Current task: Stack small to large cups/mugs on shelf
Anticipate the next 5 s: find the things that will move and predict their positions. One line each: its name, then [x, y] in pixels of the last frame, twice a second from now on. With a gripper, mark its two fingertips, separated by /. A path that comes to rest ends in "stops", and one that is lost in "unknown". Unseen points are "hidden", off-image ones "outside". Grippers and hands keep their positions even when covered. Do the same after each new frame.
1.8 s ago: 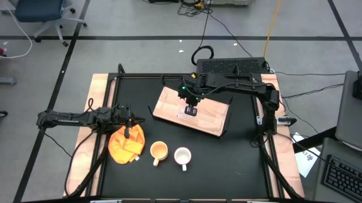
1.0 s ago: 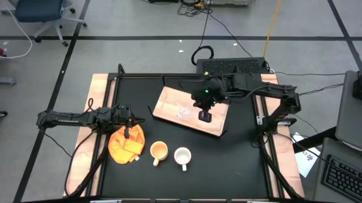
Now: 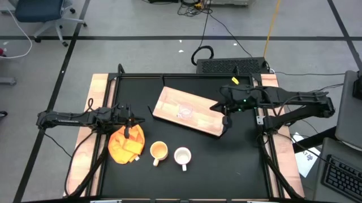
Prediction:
right gripper: [209, 109]/[210, 108] [211, 122]/[211, 120] [218, 127]/[218, 126] [223, 131]/[223, 129] [227, 134]/[226, 133] [231, 135]/[230, 134] [231, 137]/[231, 136] [230, 137]/[230, 136] [229, 140]/[228, 139] stops

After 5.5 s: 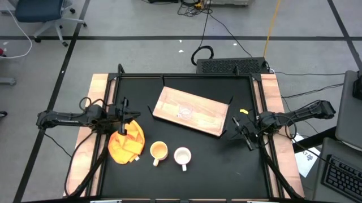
left gripper: [141, 113]/[141, 114] [147, 106]/[147, 112] [153, 100]/[153, 110] [169, 99]/[168, 109] [173, 95]/[172, 104] [177, 95]/[174, 103] [183, 97]/[176, 102] [188, 99]/[179, 101] [184, 101]/[175, 101] stops

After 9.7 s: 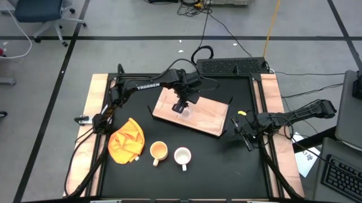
small clear glass cup: [185, 112] [185, 112] [185, 112] [184, 111] [184, 107] [183, 106] [183, 105] [182, 104] [180, 102] [177, 101] [171, 101]
left gripper: [188, 107]/[180, 103] [188, 108]/[179, 104] [185, 107]/[181, 105] [183, 106]/[181, 105] [183, 103]/[181, 102] [183, 101]/[181, 101] [182, 100]/[181, 100] [181, 99]/[180, 99] [179, 97]/[178, 97] [176, 96]/[174, 96] [170, 96]/[168, 96]

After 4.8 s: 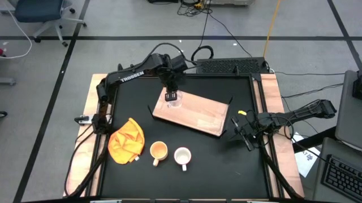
small clear glass cup: [174, 100] [166, 102] [164, 104] [166, 105] [167, 106] [167, 107] [167, 108] stops
left gripper: [173, 95]/[171, 95] [165, 97]/[163, 98] [162, 99]/[161, 99] [164, 100]/[162, 100] [165, 101]/[163, 101] [165, 102]/[164, 102] [166, 103]/[164, 103] stops

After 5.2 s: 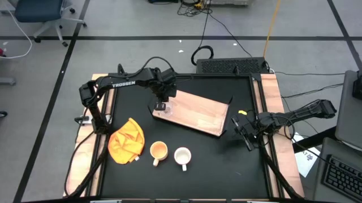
left gripper: [165, 105]/[163, 105] [166, 105]/[162, 104] [167, 104]/[160, 103] [169, 104]/[159, 103] [169, 104]/[159, 103] [168, 103]/[159, 102] [169, 103]/[158, 102] [170, 105]/[159, 104] [165, 111]/[154, 109] [159, 124]/[149, 121] [152, 123]/[141, 120]

